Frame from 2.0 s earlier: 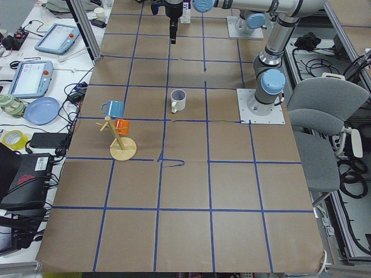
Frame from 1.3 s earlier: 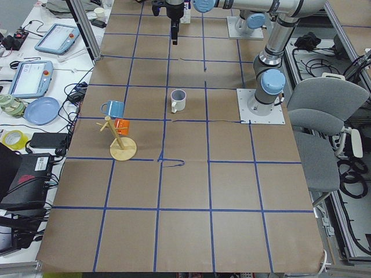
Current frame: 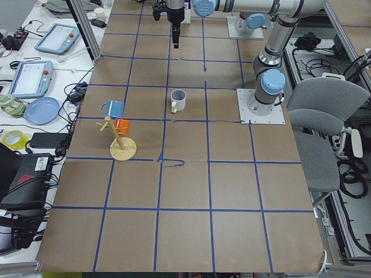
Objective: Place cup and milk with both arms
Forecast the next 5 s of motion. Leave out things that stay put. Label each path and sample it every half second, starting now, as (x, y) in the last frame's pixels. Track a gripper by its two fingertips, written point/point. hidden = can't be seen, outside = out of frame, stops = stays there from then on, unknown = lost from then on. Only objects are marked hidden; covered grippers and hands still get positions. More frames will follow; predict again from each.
robot's left gripper: (177, 49)/(178, 37) (176, 49)/(177, 37) (176, 49)/(177, 37) (175, 55)/(174, 42) (176, 73)/(173, 61) (183, 95)/(177, 83) (188, 105)/(181, 93) (184, 109)/(177, 98) (184, 108)/(177, 97) (186, 109)/(179, 100) (184, 106)/(182, 104)

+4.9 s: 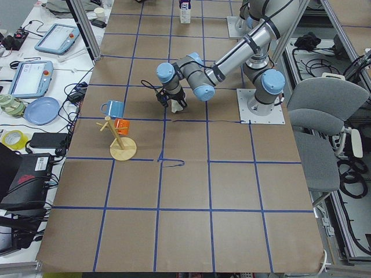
white mug: (178, 100) (168, 85) (159, 70) (157, 59) (157, 55) stops
robot's left gripper: (185, 107)/(182, 103) (179, 100)/(178, 100) (164, 75)/(163, 75) (163, 60)/(163, 60) (162, 53)/(162, 53) (163, 53)/(162, 52) (166, 53)/(159, 49) (161, 49)/(152, 41) (152, 47)/(147, 36) (154, 51)/(152, 38) (163, 60)/(160, 48)
robot's right gripper: outside outside outside outside outside outside outside outside outside outside (186, 1)/outside

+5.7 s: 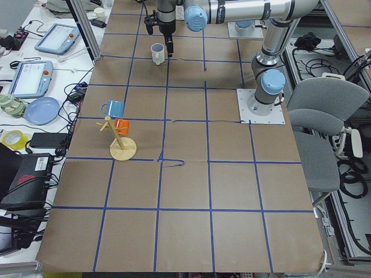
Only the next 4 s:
blue and white milk carton: (179, 8) hidden hidden (155, 35) stops
robot's right gripper: outside (167, 3)/outside (156, 20)/(156, 17) (157, 28)/(157, 25) (158, 31)/(158, 27) (158, 25)/(158, 17) (171, 2)/outside outside outside

